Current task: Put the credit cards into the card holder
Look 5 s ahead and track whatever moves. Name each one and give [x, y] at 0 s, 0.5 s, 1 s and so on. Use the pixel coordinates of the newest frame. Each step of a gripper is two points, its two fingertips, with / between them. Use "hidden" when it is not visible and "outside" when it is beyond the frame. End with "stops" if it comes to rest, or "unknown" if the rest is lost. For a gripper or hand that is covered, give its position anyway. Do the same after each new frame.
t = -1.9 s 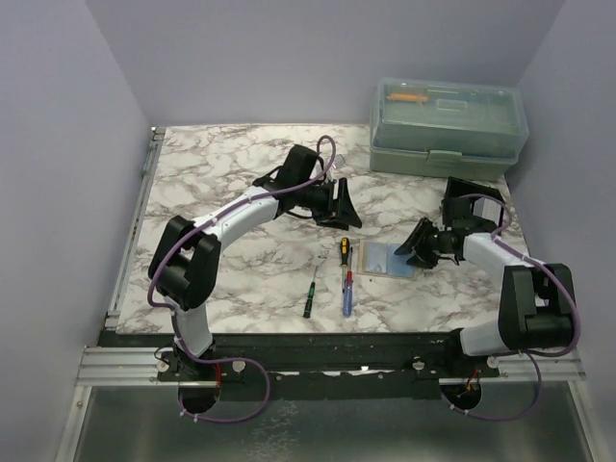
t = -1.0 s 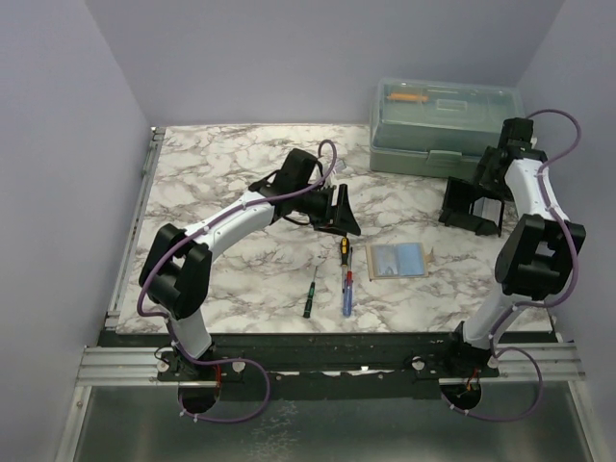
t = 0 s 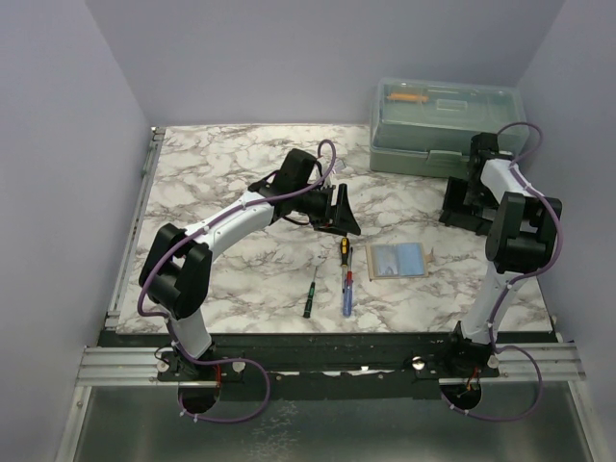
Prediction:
grey credit card with black stripe: [488, 209] hidden hidden [492, 208] [462, 202] [426, 229] [405, 248] [399, 254] [396, 254] stops
robot's left gripper: [348, 233]/[361, 232] [348, 233]/[361, 232] [349, 234]/[361, 232] [349, 234]/[361, 232] [351, 244]/[363, 242] [385, 260]/[391, 259] [381, 256]/[384, 255] [371, 249]/[374, 249] stops
robot's right gripper: [481, 212]/[500, 215] [488, 212]/[495, 213] [493, 210]/[493, 210] [498, 198]/[498, 198] [454, 201]/[454, 201] [415, 237]/[415, 237] [408, 246]/[408, 246] [401, 252]/[401, 252] [399, 255]/[399, 255] [397, 256]/[398, 256] [393, 254]/[395, 256]

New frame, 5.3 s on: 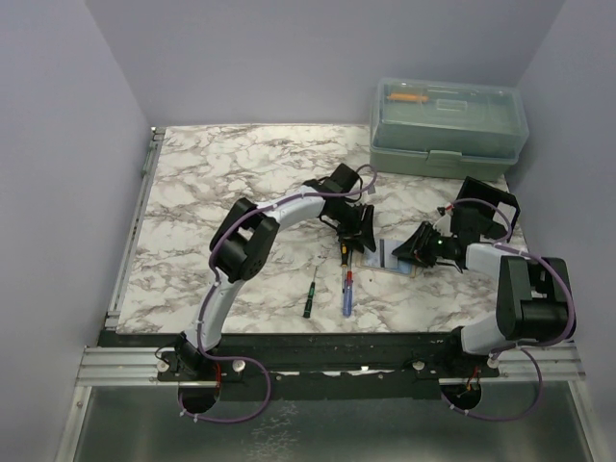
robot's left gripper: [364, 250]/[375, 249] [361, 252]/[362, 252] [365, 255]/[366, 255] [361, 242]/[372, 242] [365, 254]/[384, 260] [361, 249]/[380, 253] stops
robot's right gripper: [395, 252]/[399, 256] [393, 254]/[396, 256] [383, 254]/[387, 258] [429, 200]/[446, 209] [491, 185]/[516, 198] [491, 201]/[516, 211] [493, 212]/[516, 220] [501, 212]/[516, 217] [507, 212]/[513, 213] [510, 211]/[511, 211] [514, 201]/[514, 201]

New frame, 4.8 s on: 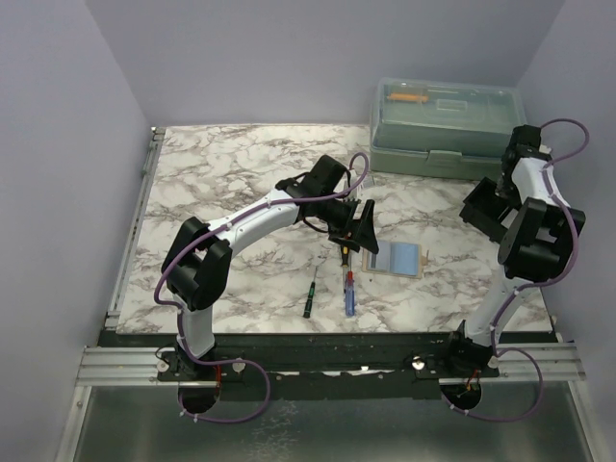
black credit card: hidden hidden [478, 195] [390, 237] [387, 237] [384, 245] [380, 253] [382, 256] stops
robot's left gripper: [361, 250]/[378, 251] [361, 250]/[379, 252] [363, 245]/[379, 245] [360, 232]/[369, 220] [382, 244]/[385, 241] [381, 244]/[381, 244] [378, 254]/[378, 254] [379, 261]/[379, 261] stops
robot's right gripper: [512, 205]/[512, 205] [512, 195]/[512, 195] [484, 182]/[484, 182] [393, 228]/[393, 228] [391, 227]/[391, 227] [396, 235]/[400, 238] [407, 256]/[409, 258] [410, 256]/[411, 257] stops

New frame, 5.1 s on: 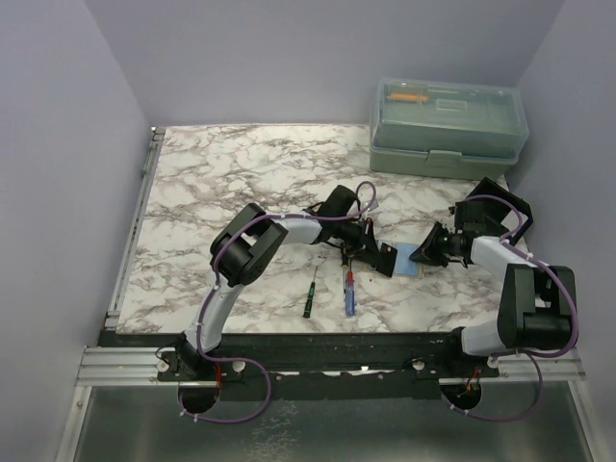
tan card holder with blue sleeves: [395, 259] [395, 259] [395, 259] [395, 259] [395, 259] [395, 259] [388, 256] [385, 254] stops
robot's left gripper: [384, 264]/[384, 264] [383, 266]/[383, 266] [383, 264]/[383, 264] [386, 262]/[386, 262] [388, 258]/[388, 258] [389, 258]/[393, 257] [386, 257]/[400, 256] [379, 254]/[397, 253] stops
robot's right gripper: [412, 257]/[413, 257] [412, 257]/[413, 257] [412, 256]/[413, 257] [412, 256]/[413, 257] [411, 256]/[413, 257] [417, 254]/[421, 257] [416, 257]/[416, 257] [412, 256]/[414, 258] [405, 251]/[408, 253] [391, 244]/[392, 245] [386, 252]/[386, 253]

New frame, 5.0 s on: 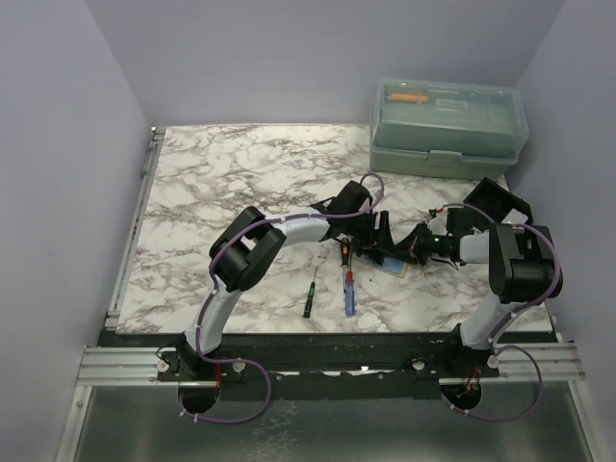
black credit card: [377, 252] [376, 251] [377, 249] [378, 249] [382, 251] [388, 255] [391, 258] stops
robot's left gripper: [380, 255]/[396, 254] [376, 257]/[393, 255] [369, 251]/[382, 250] [372, 248]/[372, 248] [372, 250]/[372, 250] [383, 257]/[383, 257] [380, 259]/[387, 259] [379, 260]/[394, 261] [353, 247]/[371, 246] [356, 244]/[375, 244] [356, 238]/[375, 238]
robot's right gripper: [386, 252]/[386, 253] [385, 253]/[385, 253] [385, 253]/[385, 253] [386, 251]/[387, 253] [403, 252]/[405, 254] [404, 254]/[404, 254] [403, 253]/[403, 253] [403, 252]/[407, 255] [406, 253]/[409, 256] [407, 258]/[408, 259] [417, 257]/[417, 257]

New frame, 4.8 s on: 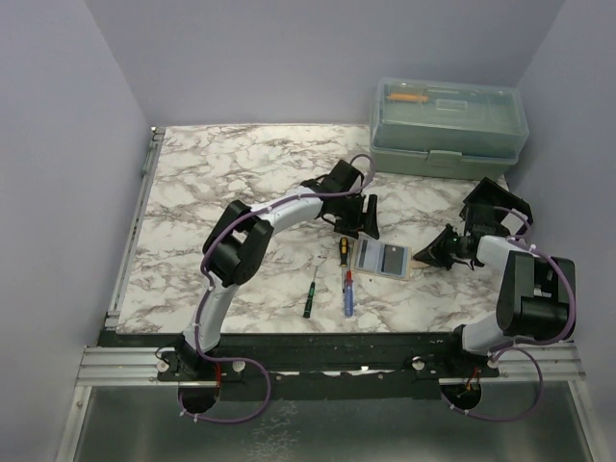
tan card holder with blue sleeves: [382, 260] [382, 260] [387, 264] [399, 264] [402, 265] stops
grey credit card with black stripe: [371, 256] [371, 256] [376, 261] [396, 262] hidden hidden hidden hidden hidden hidden hidden
black credit card: [393, 260] [393, 260] [398, 264] [406, 264] hidden hidden hidden hidden hidden hidden hidden
robot's left gripper: [359, 237]/[378, 237] [354, 237]/[375, 238] [361, 244]/[378, 242] [386, 243]/[401, 238] [397, 250]/[413, 244] [399, 256]/[405, 254] stops
robot's right gripper: [417, 257]/[417, 257] [417, 257]/[417, 257] [417, 257]/[417, 257] [416, 257]/[416, 257] [431, 248]/[433, 251] [431, 245]/[438, 252] [432, 251]/[434, 254] [431, 255]/[432, 257] [428, 256]/[428, 256] [409, 260]/[409, 260] [407, 261]/[407, 261]

